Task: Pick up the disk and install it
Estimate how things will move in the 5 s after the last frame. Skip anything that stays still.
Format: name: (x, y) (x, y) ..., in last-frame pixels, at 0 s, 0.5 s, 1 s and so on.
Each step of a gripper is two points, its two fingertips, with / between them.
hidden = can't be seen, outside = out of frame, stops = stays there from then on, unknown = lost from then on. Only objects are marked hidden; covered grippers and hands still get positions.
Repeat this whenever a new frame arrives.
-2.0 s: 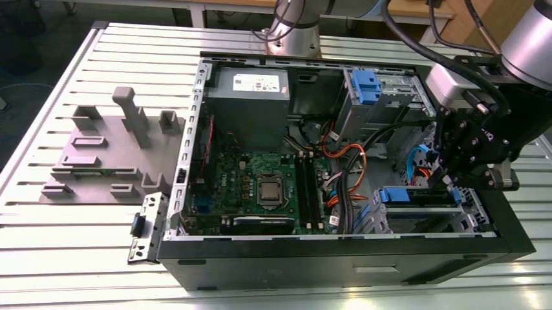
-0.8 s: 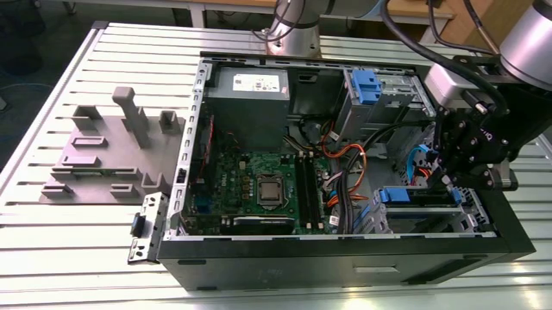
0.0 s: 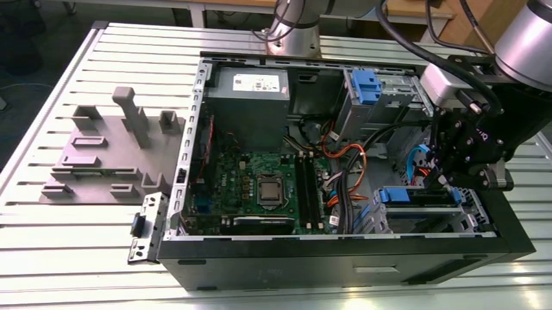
gripper: (432, 185)/(433, 185) (432, 185)/(432, 185) (432, 185)/(432, 185) (431, 185)/(431, 185) (428, 185)/(428, 185) (428, 185)/(428, 185) (428, 185)/(428, 185) (422, 185)/(423, 185) (424, 181)/(424, 182) (427, 176)/(428, 177) (431, 172)/(431, 172)

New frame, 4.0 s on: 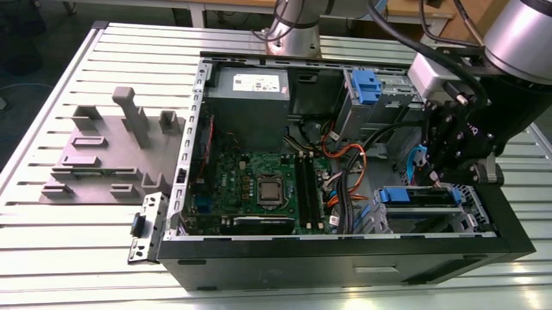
gripper: (424, 181)/(424, 182) (427, 176)/(428, 177) (431, 172)/(431, 172) (431, 171)/(431, 171) (432, 171)/(432, 171) (433, 171)/(433, 171) (432, 168)/(432, 168) (430, 164)/(430, 164) (429, 161)/(430, 161) (431, 157)/(431, 158) (430, 154)/(430, 155)

